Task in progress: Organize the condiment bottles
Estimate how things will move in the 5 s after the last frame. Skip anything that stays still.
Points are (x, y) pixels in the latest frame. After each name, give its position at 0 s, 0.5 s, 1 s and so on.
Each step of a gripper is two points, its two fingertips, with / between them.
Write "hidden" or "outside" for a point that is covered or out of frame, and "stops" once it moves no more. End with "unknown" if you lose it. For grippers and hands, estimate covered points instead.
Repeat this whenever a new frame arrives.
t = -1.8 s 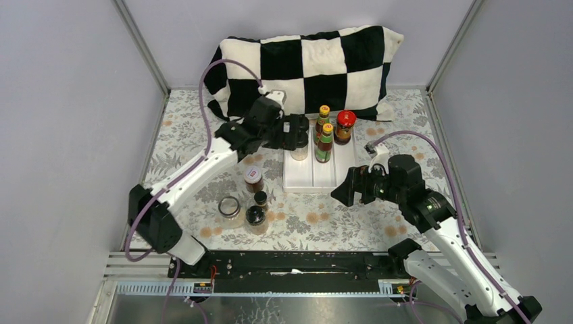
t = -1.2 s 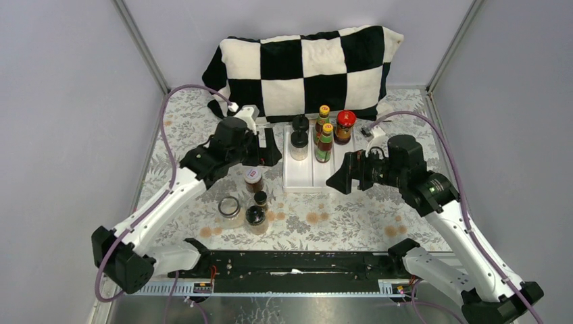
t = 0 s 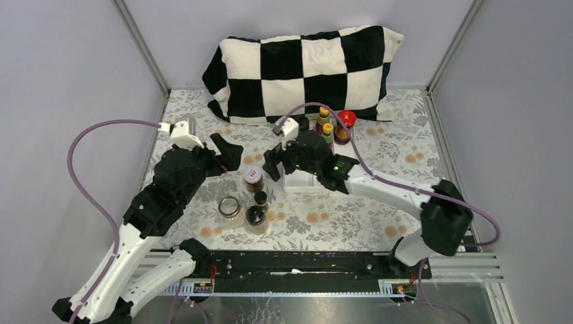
white-lidded brown sauce jar: (253, 179) (253, 179) (253, 179) (253, 179) (254, 179) (258, 175) hidden hidden hidden (350, 144) (351, 151)
robot's left gripper: (216, 150)/(241, 146) (204, 152)/(227, 146) (201, 153)/(225, 147) (201, 153)/(225, 147) (201, 153)/(225, 147) (202, 153)/(226, 147) (213, 156)/(239, 149) (229, 158)/(254, 153) (240, 157)/(265, 152) stops
robot's right gripper: (262, 166)/(282, 150) (242, 175)/(260, 158) (244, 183)/(261, 167) (245, 182)/(259, 168) (246, 180)/(259, 168) (252, 177)/(266, 166) (255, 165)/(270, 153) (277, 156)/(294, 143) (318, 142)/(337, 133) (350, 134)/(370, 131) (344, 143)/(362, 142)

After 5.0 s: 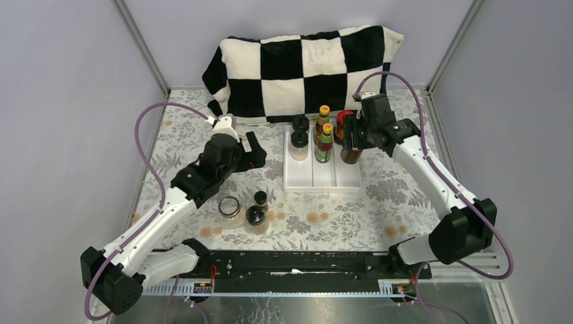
robot's left gripper: (240, 156)/(265, 152) (240, 156)/(265, 152) (240, 156)/(264, 153) (239, 157)/(264, 154) (239, 157)/(264, 153) (239, 157)/(264, 153) (238, 156)/(263, 153) (238, 156)/(263, 153) (238, 156)/(263, 154) (252, 161)/(276, 161) (266, 171)/(290, 177)
robot's right gripper: (344, 143)/(362, 142) (344, 142)/(362, 141) (342, 140)/(359, 139) (339, 143)/(356, 142) (340, 142)/(357, 141) (338, 143)/(355, 142) (336, 139)/(356, 138) (341, 135)/(364, 135) (354, 143)/(378, 145) (325, 173)/(347, 168) (304, 196)/(324, 185)

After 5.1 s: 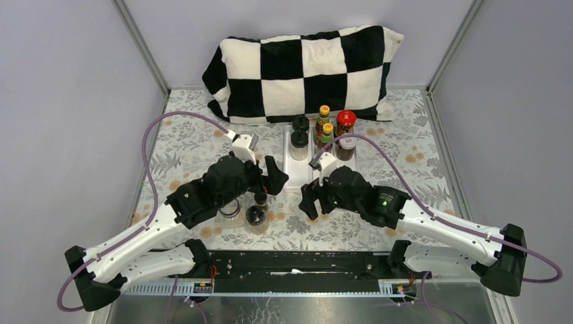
robot's left gripper: (264, 171)/(288, 176) (244, 170)/(268, 168) (240, 175)/(263, 172) (240, 177)/(262, 174) (237, 178)/(260, 175) (236, 178)/(259, 176) (235, 177)/(257, 175) (231, 177)/(253, 173) (227, 179)/(250, 175) (217, 181)/(241, 176) (213, 183)/(237, 177)
robot's right gripper: (299, 205)/(317, 192) (289, 217)/(306, 201) (282, 222)/(299, 206) (281, 222)/(298, 206) (280, 223)/(297, 207) (279, 223)/(297, 208) (279, 223)/(296, 207) (258, 226)/(275, 208) (250, 226)/(268, 206) (244, 218)/(264, 200) (243, 218)/(261, 203)

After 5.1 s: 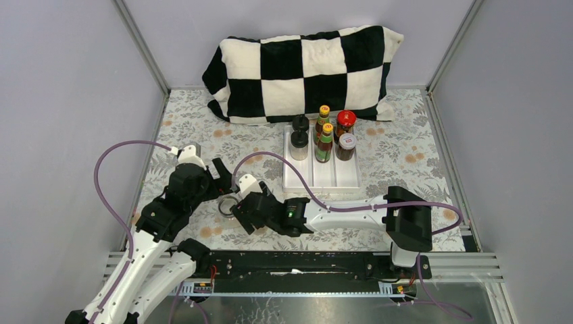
black-lidded shaker with tan powder: (256, 219) (256, 219) (256, 219) (256, 219) hidden hidden hidden hidden (340, 173) (343, 167) (345, 161)
robot's left gripper: (213, 183)/(237, 177) (213, 184)/(238, 178) (213, 186)/(238, 180) (214, 186)/(238, 181) (221, 180)/(245, 176) (222, 180)/(245, 176) stops
robot's right gripper: (243, 219)/(260, 204) (242, 221)/(261, 205) (244, 222)/(260, 207) (245, 219)/(260, 208) (262, 216)/(278, 206) (280, 214)/(296, 204) (290, 209)/(307, 199) (311, 187)/(329, 180) (329, 168)/(348, 163) (343, 150)/(361, 148) (341, 147)/(358, 145)

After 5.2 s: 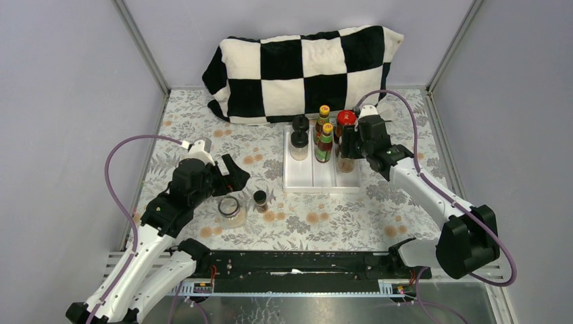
robot's right gripper: (341, 147)/(358, 146) (342, 149)/(359, 148) (341, 152)/(357, 151) (340, 152)/(357, 151) (339, 153)/(359, 152) (345, 153)/(368, 152) (320, 171)/(343, 163) (286, 201)/(304, 187) (272, 203)/(289, 186) stops

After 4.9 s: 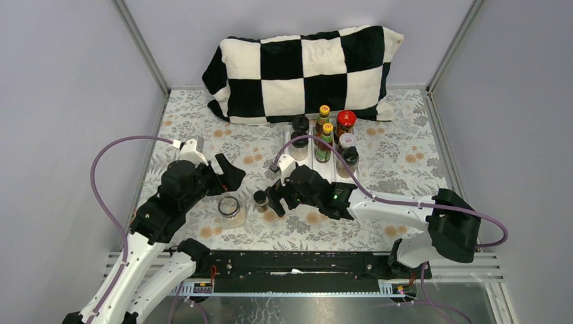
robot's right gripper: (268, 203)/(285, 187) (267, 205)/(283, 188) (262, 207)/(277, 189) (250, 200)/(265, 181) (250, 198)/(263, 182) (254, 201)/(264, 188) (255, 203)/(263, 193) (258, 197)/(267, 187) (271, 190)/(281, 180) (301, 169)/(313, 162) (320, 157)/(332, 152)

